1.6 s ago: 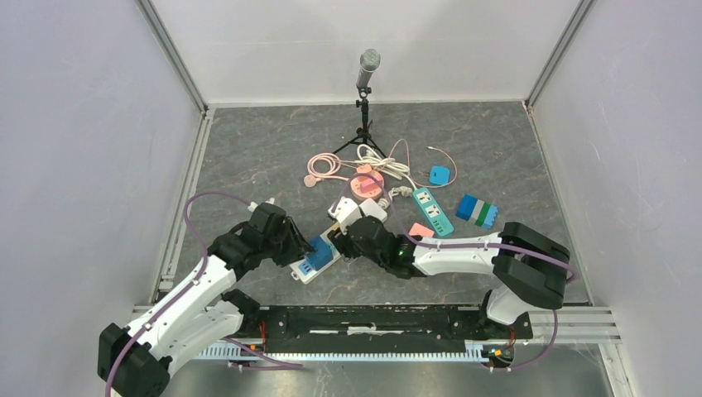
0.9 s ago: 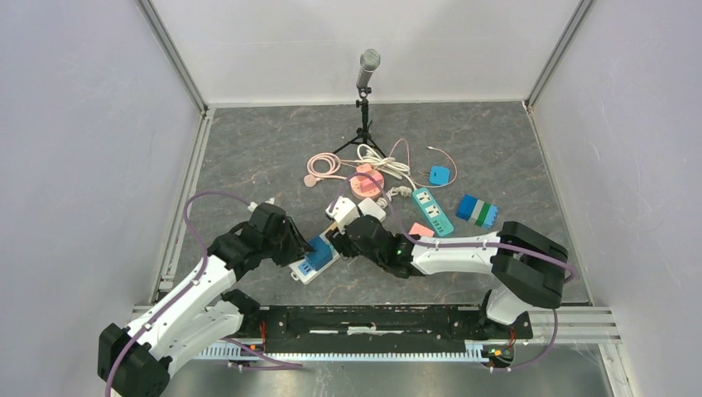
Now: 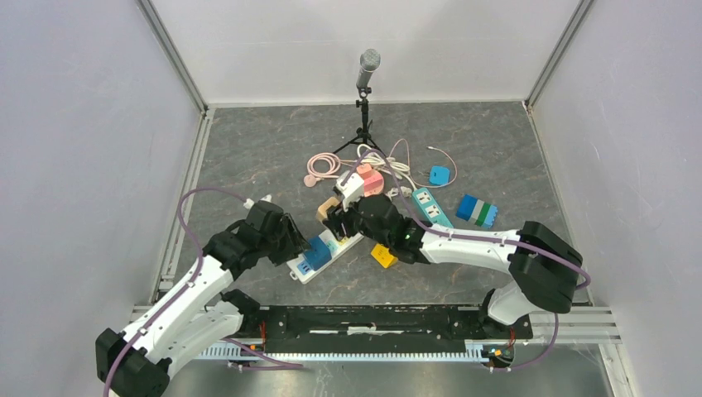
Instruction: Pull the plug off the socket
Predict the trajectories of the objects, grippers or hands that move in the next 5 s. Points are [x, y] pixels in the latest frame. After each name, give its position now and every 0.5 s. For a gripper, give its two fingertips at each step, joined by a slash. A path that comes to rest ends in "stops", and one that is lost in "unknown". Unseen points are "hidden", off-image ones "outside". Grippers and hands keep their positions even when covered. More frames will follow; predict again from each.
robot's left gripper: [297, 253]/[310, 246] [291, 238]/[308, 230] [286, 240]/[304, 231] [282, 238]/[302, 228] [284, 236]/[301, 227] [279, 244]/[296, 234] [267, 253]/[287, 242] [260, 263]/[279, 248] [268, 263]/[287, 248] [283, 266]/[298, 256] [290, 268]/[300, 261]
robot's right gripper: [325, 219]/[339, 205] [311, 213]/[324, 204] [312, 212]/[330, 201] [318, 204]/[339, 188] [328, 220]/[347, 201] [328, 235]/[346, 214] [322, 252]/[339, 226] [308, 259]/[325, 234] [305, 260]/[323, 241] [306, 255]/[324, 239] [306, 253]/[322, 240]

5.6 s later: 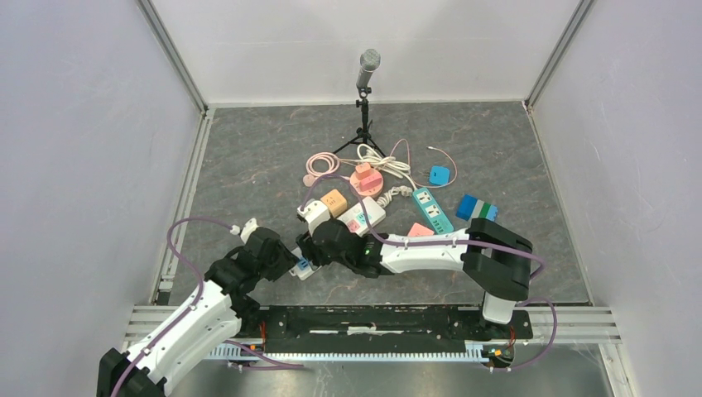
dark blue cube plug: hidden [314, 252] hidden [317, 250] [315, 250] [310, 235] [310, 226] [284, 234] [283, 246] [293, 238] [305, 229]
robot's left gripper: [288, 265]/[297, 259] [290, 268]/[300, 261] [293, 270]/[301, 263] [299, 270]/[306, 265] [297, 270]/[304, 266] [295, 269]/[302, 264] [264, 231]/[289, 215] [224, 225]/[253, 206] [233, 229]/[263, 212] [231, 226]/[262, 210] [245, 227]/[275, 213]
robot's right gripper: [305, 250]/[321, 237] [306, 252]/[326, 236] [306, 249]/[322, 237] [310, 252]/[326, 239] [310, 252]/[326, 238] [304, 239]/[321, 228] [312, 222]/[330, 212] [276, 238]/[291, 227] [277, 245]/[291, 236] [277, 226]/[298, 212] [338, 165]/[364, 159]

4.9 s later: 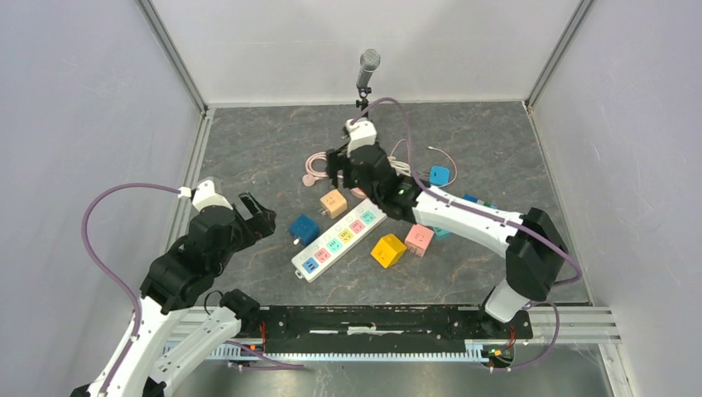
coiled pink cord: [322, 168] [322, 168] [322, 169] [322, 173] hidden hidden hidden hidden hidden [325, 189] [327, 190]
robot's left gripper: [243, 226]/[273, 212] [253, 232]/[281, 220] [266, 234]/[292, 220] [315, 211]/[334, 201] [349, 184]/[359, 180] [356, 176]/[363, 173] [355, 173]/[363, 170] [356, 172]/[361, 170] stops
robot's right gripper: [328, 168]/[355, 160] [361, 170]/[383, 172] [362, 178]/[372, 180] [372, 180]/[374, 181] [374, 181]/[374, 181] [374, 183]/[374, 183] [372, 183]/[378, 185] [368, 175]/[386, 181] [370, 171]/[380, 174] [382, 171]/[382, 171] [386, 174]/[386, 174]

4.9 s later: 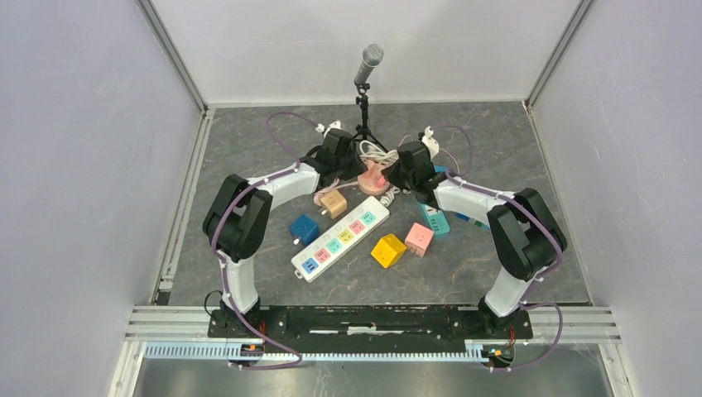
robot's left gripper: [361, 171]/[365, 169] [362, 171]/[366, 169] [354, 186]/[358, 184] [352, 188]/[358, 187] [358, 180]/[369, 177] [355, 185]/[364, 183] [351, 185]/[359, 184] [353, 184]/[360, 184] stops

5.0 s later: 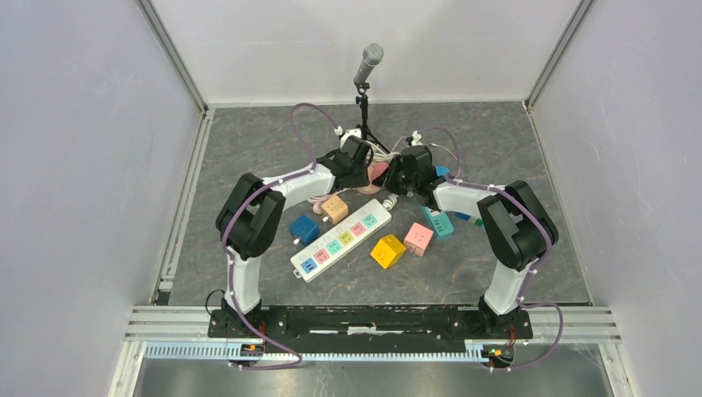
flat bright pink plug: [380, 173] [383, 175] [379, 165] [392, 171] [417, 189] [434, 221] [441, 236] [443, 247] [441, 261] stops
robot's right gripper: [376, 182]/[379, 183] [375, 186]/[377, 188] [370, 176]/[372, 178] [385, 182]/[388, 183] [411, 197]/[414, 198] [431, 238]/[435, 239] [434, 250]/[437, 251] [436, 262]/[440, 263] [429, 265]/[447, 269] [441, 234]/[466, 240] [407, 199]/[423, 200]

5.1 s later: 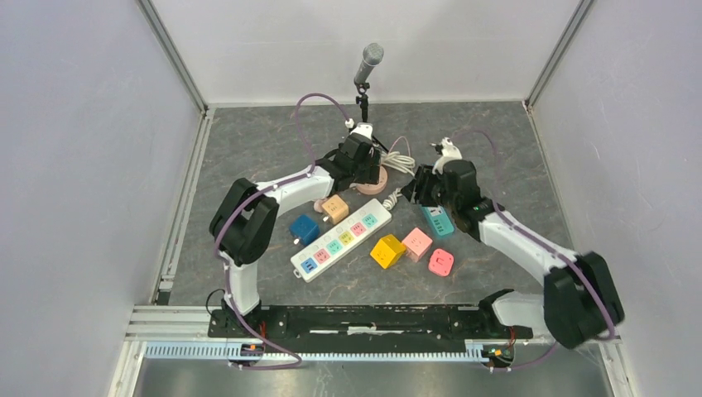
robot's left gripper: [354, 170]/[375, 173] [356, 168]/[369, 169] [360, 169]/[369, 170] [359, 171]/[368, 173] [358, 173]/[367, 175] [355, 173]/[363, 175] stops
robot's right gripper: [402, 190]/[414, 191] [380, 183]/[395, 183] [377, 179]/[388, 179] [377, 178]/[385, 179] [377, 180]/[383, 180] [376, 179]/[381, 180] [375, 178]/[379, 178] stops

